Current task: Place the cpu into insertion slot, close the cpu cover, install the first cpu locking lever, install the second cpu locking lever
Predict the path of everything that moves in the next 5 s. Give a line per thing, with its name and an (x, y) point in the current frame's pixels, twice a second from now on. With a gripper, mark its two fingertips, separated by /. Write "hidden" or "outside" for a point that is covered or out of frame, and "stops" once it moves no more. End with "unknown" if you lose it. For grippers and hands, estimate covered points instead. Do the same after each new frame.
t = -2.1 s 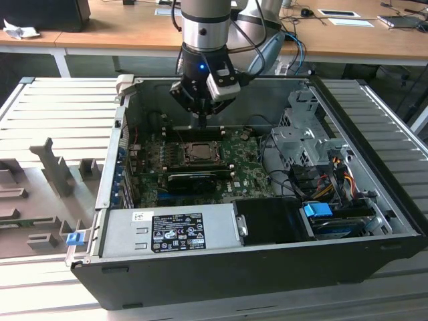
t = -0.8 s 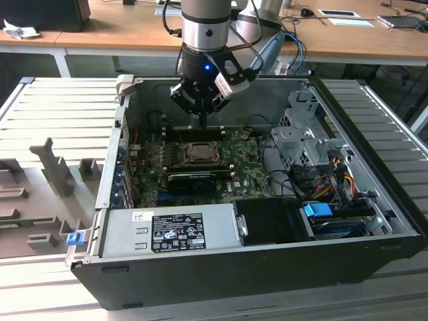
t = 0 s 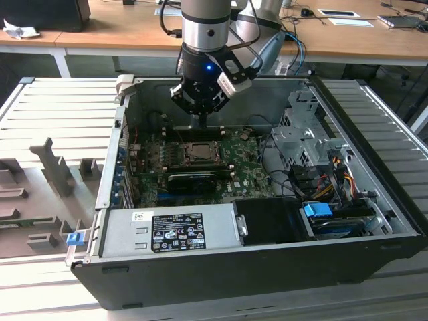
gripper: (203, 132)/(203, 132) (203, 132)/(202, 132) (202, 132)/(202, 132) (201, 132)/(201, 132) (201, 132)/(201, 132) (201, 132)/(201, 132) (200, 132)/(200, 132) (200, 132)/(200, 132) (199, 133)/(198, 133) (196, 134)/(196, 134) (193, 135)/(193, 135)

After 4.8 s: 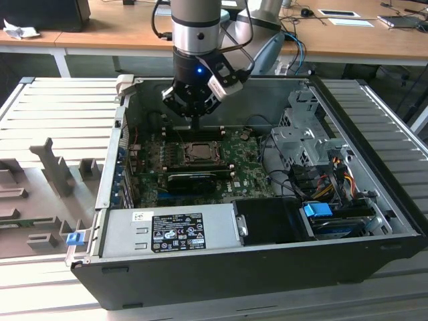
metal cpu locking lever: (179, 135) (179, 135) (179, 135) (179, 135) (179, 135) (180, 134) (183, 134) (192, 136) (198, 136) stops
gripper: (195, 135)/(195, 135) (187, 136)/(187, 136) (177, 137)/(177, 137) (170, 137)/(170, 137) (168, 136)/(168, 136) (168, 133)/(167, 133) (177, 132)/(176, 132) (187, 132)/(187, 132) (196, 133)/(196, 133) stops

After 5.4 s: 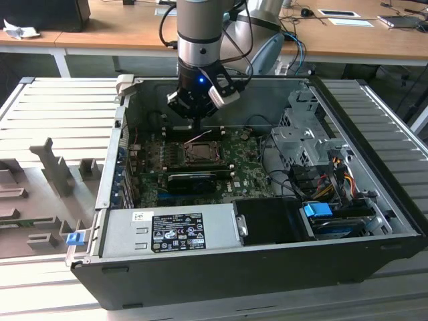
gripper: (197, 134)/(197, 134) (197, 135)/(197, 135) (197, 135)/(197, 135) (197, 136)/(197, 136) (197, 136)/(197, 136) (197, 136)/(197, 136) (199, 137)/(199, 137) (200, 138)/(200, 138) (202, 139)/(202, 139) (204, 140)/(204, 140) (206, 141)/(206, 142)

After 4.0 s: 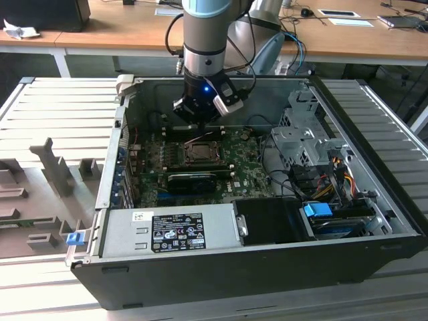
gripper: (202, 139)/(202, 139) (204, 140)/(204, 140) (206, 141)/(206, 142) (207, 143)/(206, 143) (207, 145)/(207, 145) (208, 145)/(207, 145) (208, 145)/(207, 145) (208, 146)/(207, 147) (208, 147)/(207, 147) (208, 143)/(208, 143) (208, 141)/(208, 141)

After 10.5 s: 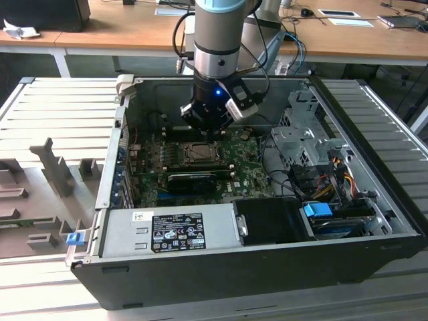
gripper: (211, 147)/(210, 147) (211, 148)/(211, 148) (211, 149)/(211, 149) (211, 150)/(211, 150) (212, 152)/(211, 152) (212, 153)/(212, 153) (212, 154)/(212, 154) stops

